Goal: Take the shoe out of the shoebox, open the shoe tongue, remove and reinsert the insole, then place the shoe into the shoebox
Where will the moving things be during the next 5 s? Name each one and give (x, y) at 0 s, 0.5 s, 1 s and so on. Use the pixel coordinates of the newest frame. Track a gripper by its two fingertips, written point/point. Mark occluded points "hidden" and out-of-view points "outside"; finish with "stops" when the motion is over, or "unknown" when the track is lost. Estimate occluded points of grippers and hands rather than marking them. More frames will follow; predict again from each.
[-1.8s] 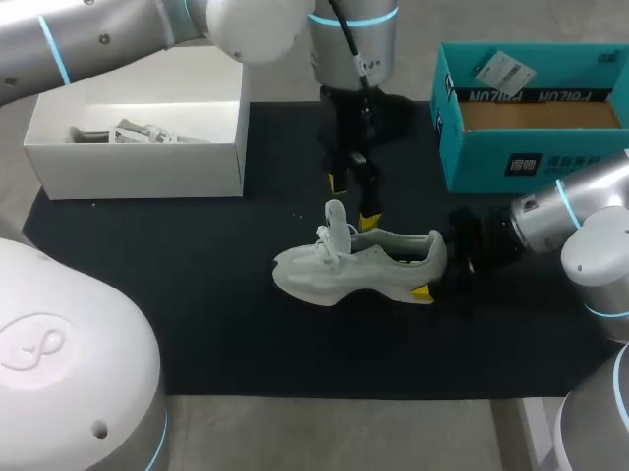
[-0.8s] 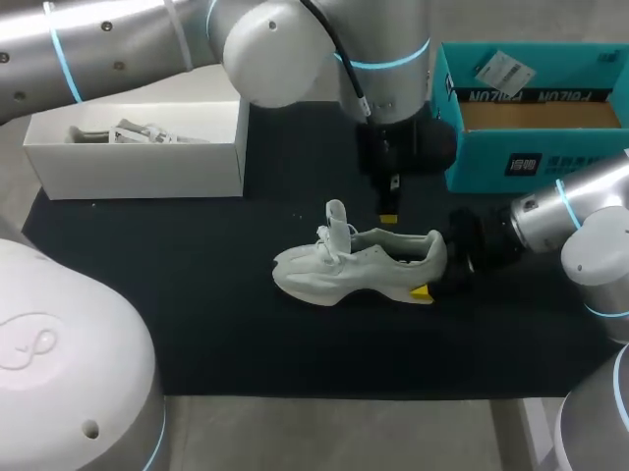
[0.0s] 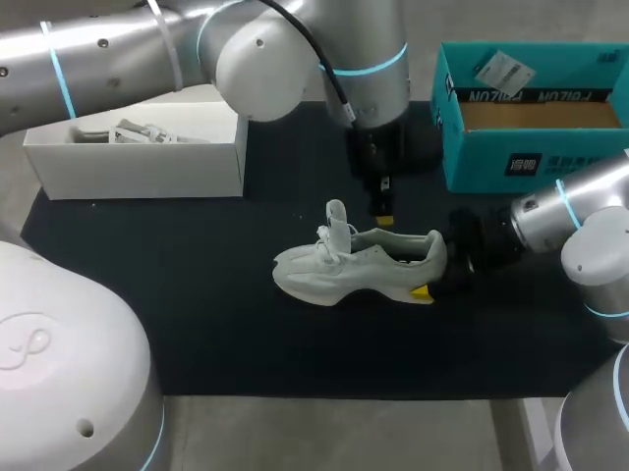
left gripper: (379, 193)/(385, 226) (388, 203)/(394, 232) (394, 222)/(399, 248) (400, 243)/(405, 267) (394, 253)/(396, 275) (384, 252)/(384, 277) (383, 254)/(383, 280) (382, 255)/(381, 281) (380, 260)/(380, 279) (378, 268)/(378, 275) (376, 259)/(376, 265)

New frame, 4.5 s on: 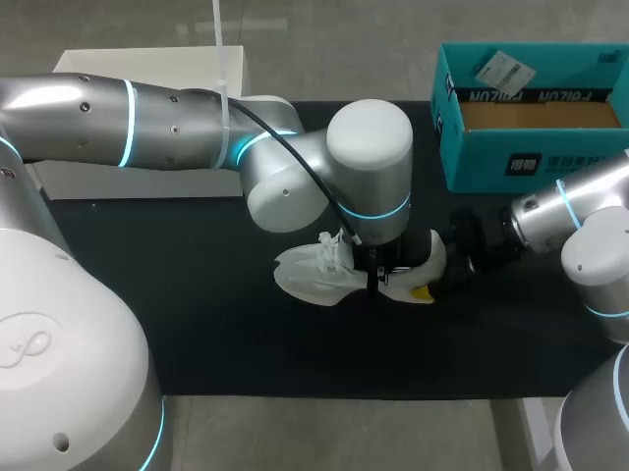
blue and black insole: (362, 269) (362, 263) (362, 257) (365, 247) (372, 243) (379, 244) (379, 244) (379, 244) (379, 242) (385, 230) (401, 208)
left gripper: (378, 268)/(378, 275) (376, 259)/(376, 265) (375, 249)/(374, 255) (376, 235)/(374, 241) (383, 216)/(384, 226) (393, 205)/(398, 223) (393, 212)/(399, 244) (394, 215)/(403, 255) (401, 224)/(406, 245) (408, 222)/(407, 229) (422, 197)/(421, 204)

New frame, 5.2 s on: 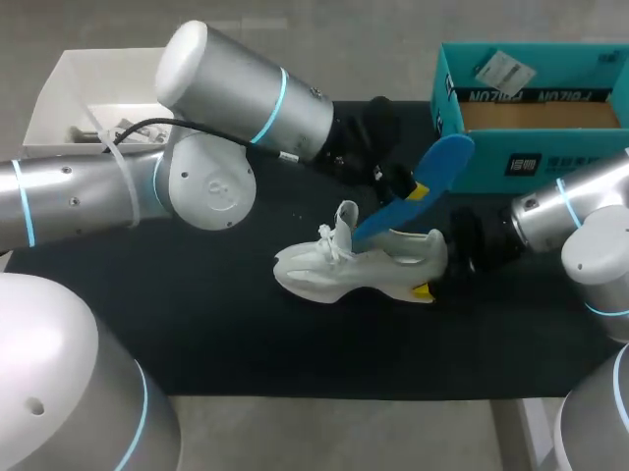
blue and black insole: (407, 199) (419, 156) (400, 149) (416, 141) (403, 155) (390, 168) (380, 178) (385, 177) (389, 176) stops
left gripper: (428, 187)/(427, 194) (434, 143)/(433, 150) (414, 138)/(413, 144) (430, 129)/(429, 134) (416, 140)/(415, 146) (401, 152)/(401, 157) (390, 162)/(390, 166) (395, 160)/(395, 164) (399, 159)/(399, 163) stops
right gripper: (411, 290)/(413, 251) (411, 290)/(413, 251) (411, 290)/(413, 251) (411, 290)/(413, 251) (411, 290)/(413, 251) (411, 290)/(413, 251) (411, 291)/(413, 250) (410, 291)/(412, 247) (409, 292)/(411, 243) (414, 283)/(413, 231) (420, 274)/(418, 223)

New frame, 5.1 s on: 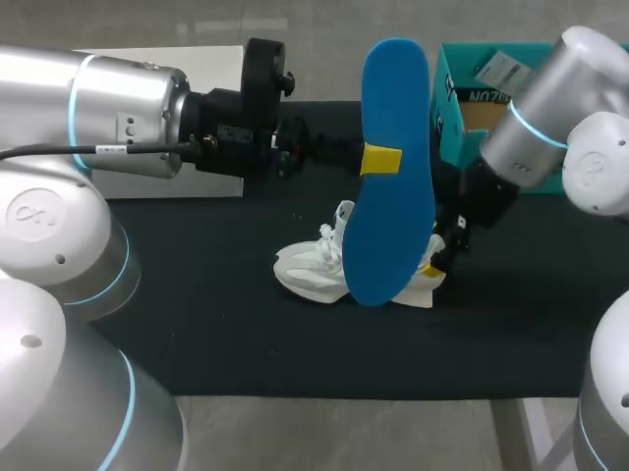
right gripper: (422, 273)/(420, 222) (433, 267)/(431, 218) (437, 262)/(428, 214) (436, 262)/(426, 213) (436, 262)/(426, 213) (436, 262)/(426, 213) (437, 263)/(426, 214) (424, 256)/(413, 209) (392, 244)/(384, 200) (372, 243)/(366, 206) (369, 247)/(365, 220)

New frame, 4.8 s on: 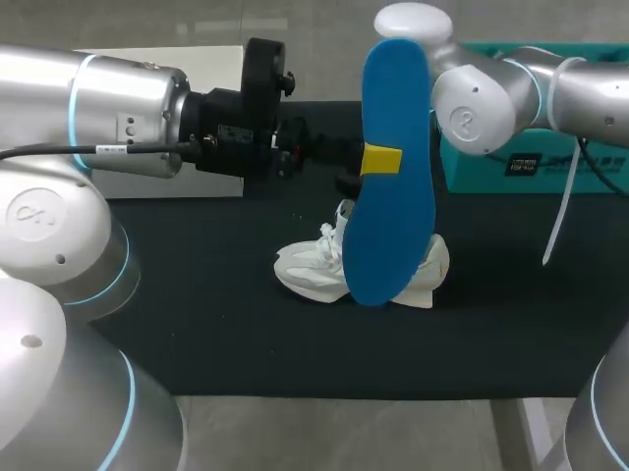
white sneaker: (362, 266) (362, 266) (364, 243) (367, 220) (366, 204) (355, 219) (348, 229) stops
right gripper: (370, 248)/(365, 216) (369, 244)/(366, 226) (373, 225)/(364, 212) (378, 206)/(362, 198) (380, 193)/(358, 190) (367, 204)/(348, 201) (360, 213)/(341, 210) (369, 210)/(340, 206) (380, 199)/(347, 194) (390, 189)/(356, 178) (395, 179)/(364, 155)

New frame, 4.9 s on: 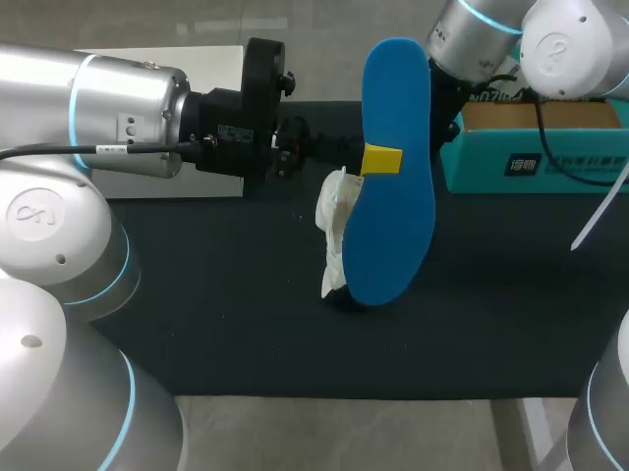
blue and black insole: (390, 176) (390, 176) (389, 174) (386, 165) (382, 156) (374, 146) (365, 141) (362, 142) (362, 140) (365, 134) (368, 128)
left gripper: (400, 159)/(400, 163) (400, 159)/(400, 163) (399, 158)/(399, 162) (393, 153)/(393, 158) (388, 149)/(388, 154) (377, 144)/(377, 151) (366, 139)/(368, 149) (363, 138)/(364, 148) (364, 136)/(364, 144) (367, 132)/(367, 139) (369, 127)/(369, 134)
right gripper: (394, 182)/(362, 160) (397, 171)/(371, 137) (400, 162)/(379, 117) (398, 157)/(379, 111) (396, 152)/(379, 104) (395, 149)/(379, 100) (395, 149)/(379, 100) (392, 149)/(380, 99) (390, 142)/(381, 98) (390, 132)/(381, 97) (391, 123)/(381, 96)

